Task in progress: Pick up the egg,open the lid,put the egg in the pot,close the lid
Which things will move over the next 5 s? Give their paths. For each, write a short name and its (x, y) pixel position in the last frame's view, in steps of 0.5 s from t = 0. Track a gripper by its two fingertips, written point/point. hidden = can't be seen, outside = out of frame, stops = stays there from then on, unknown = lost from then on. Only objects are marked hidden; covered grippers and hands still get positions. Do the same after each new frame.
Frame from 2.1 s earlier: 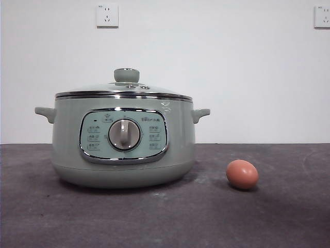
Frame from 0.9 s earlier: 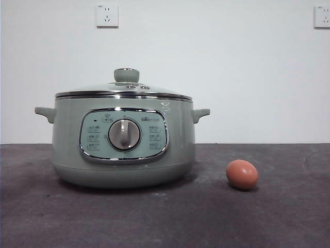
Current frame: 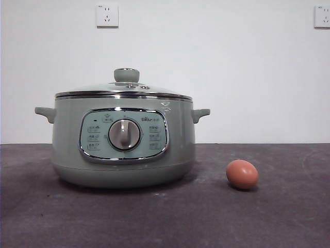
brown egg: (242, 175) (242, 175) (242, 175) (244, 174) (251, 137) (259, 59) hidden hidden hidden hidden (193, 26)
glass pot lid: (124, 89) (124, 89) (124, 89) (124, 89) (124, 89) (124, 89) (124, 89) (124, 89) (121, 80) (116, 63) hidden
left gripper: outside outside outside outside outside outside (98, 56)/(132, 44) (114, 81)/(143, 76) (112, 69)/(136, 67) (106, 48)/(131, 45) outside
right gripper: outside (272, 3)/(300, 12) (230, 131)/(277, 144) (221, 176)/(261, 178) (235, 141)/(264, 140) (243, 63)/(274, 64) outside outside outside outside (177, 25)/(202, 36)

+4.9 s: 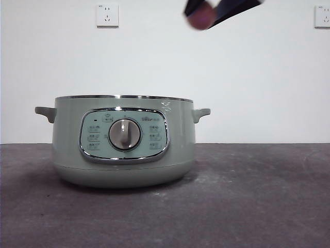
brown egg: (201, 16) (136, 99) hidden hidden hidden hidden hidden hidden hidden hidden hidden
glass pot lid: hidden hidden hidden hidden hidden (105, 45) (119, 78) (123, 84) (125, 87) stops
left gripper: outside outside outside outside outside (97, 26)/(124, 25) (112, 64)/(136, 64) (115, 73)/(140, 72) (117, 77)/(141, 76) (117, 81)/(142, 79) (112, 73)/(141, 67)
right gripper: (186, 14)/(210, 27) (120, 100)/(144, 100) (121, 145)/(148, 147) (112, 145)/(154, 149) outside outside outside outside outside outside outside

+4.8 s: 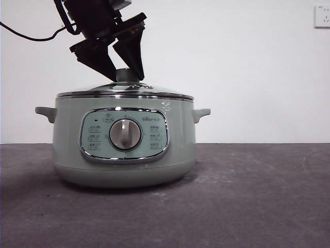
left gripper: (116, 81)/(142, 79) (105, 58)/(139, 47) outside outside outside outside outside outside outside outside outside

